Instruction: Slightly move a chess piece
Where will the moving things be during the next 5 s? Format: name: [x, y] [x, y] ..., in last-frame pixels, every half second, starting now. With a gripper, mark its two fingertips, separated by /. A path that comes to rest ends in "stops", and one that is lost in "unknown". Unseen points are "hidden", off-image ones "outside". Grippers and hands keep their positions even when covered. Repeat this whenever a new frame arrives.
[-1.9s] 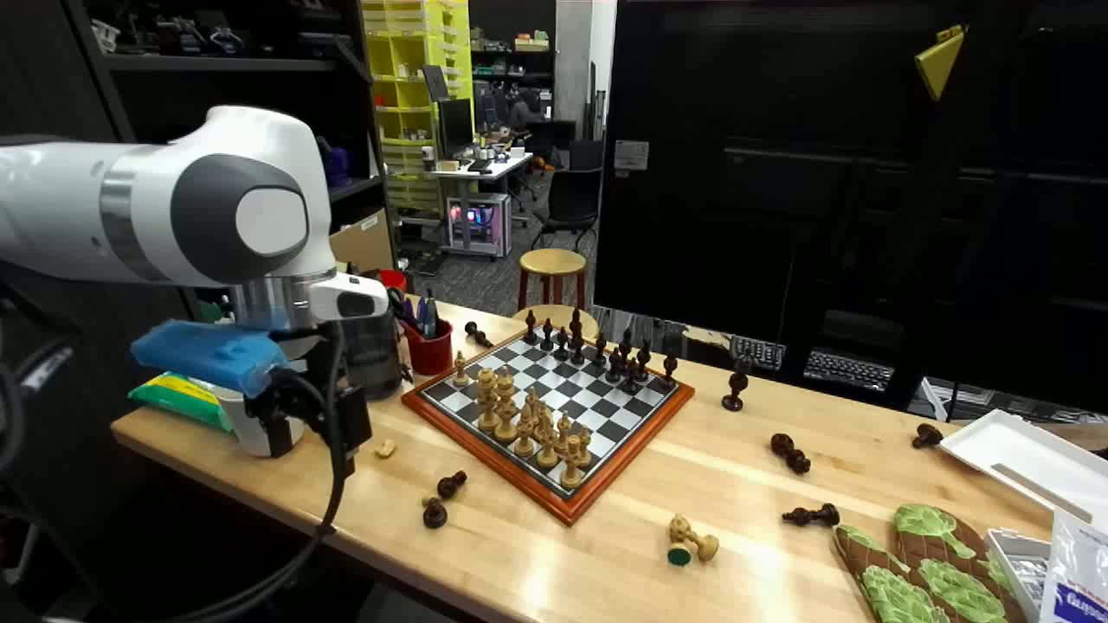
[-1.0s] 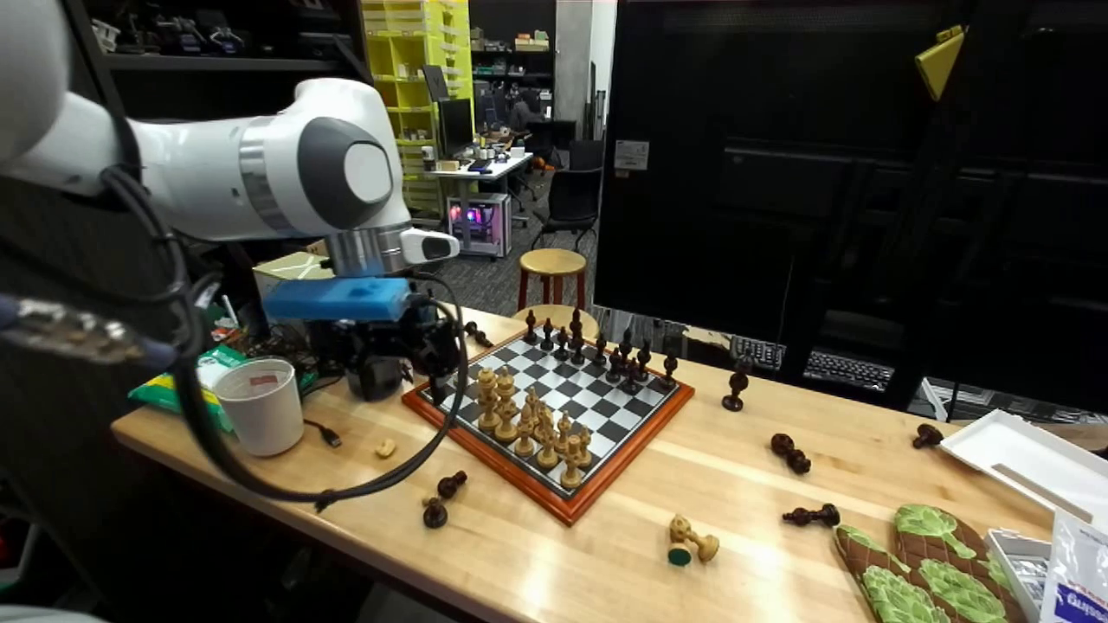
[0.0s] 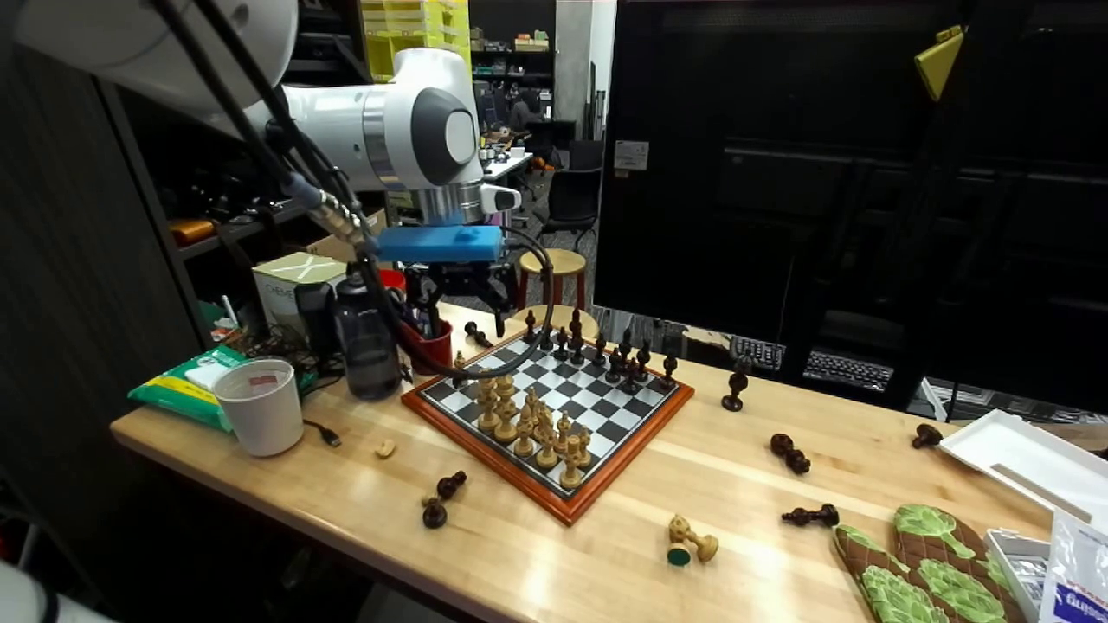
gripper: [500, 338]/[442, 337] [517, 313]/[460, 314] [567, 294]/[516, 293] [582, 291]/[533, 289] [583, 298]/[535, 293] [602, 315]/[556, 305] [615, 322]/[571, 310] stops

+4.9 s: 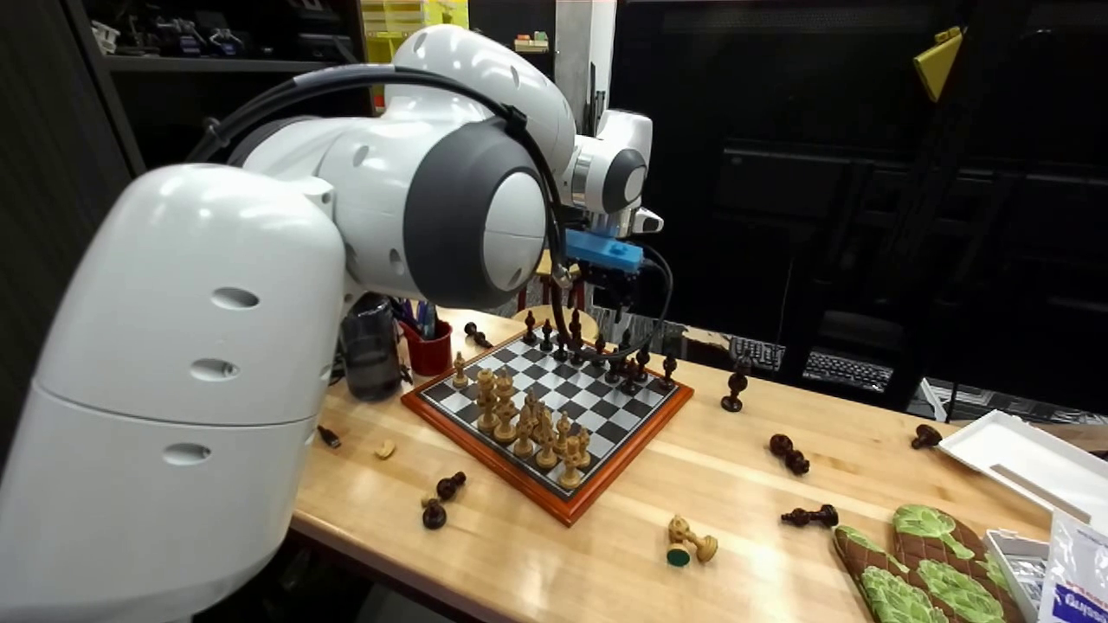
gripper: [615, 321]/[572, 308] [615, 324]/[572, 311] [614, 328]/[571, 315] [607, 330]/[576, 321] [604, 333]/[579, 325] [605, 339]/[583, 332] [606, 336]/[587, 331] stops

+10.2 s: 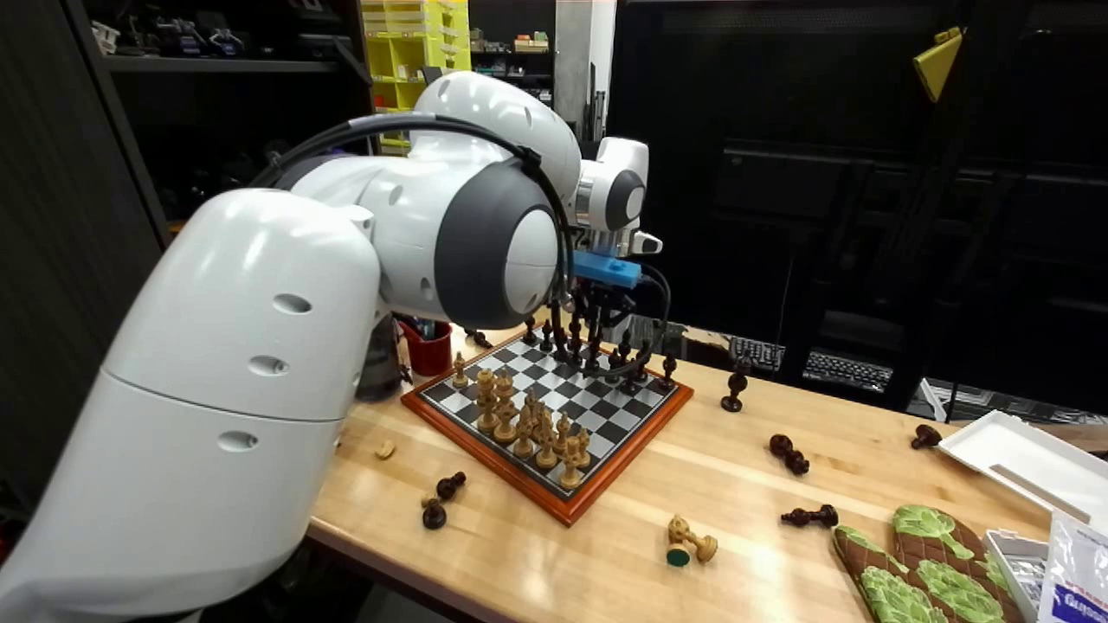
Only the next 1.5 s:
gripper: [598, 343]/[593, 341] [605, 339]/[589, 335] [601, 332]/[594, 330] [602, 316]/[573, 309]

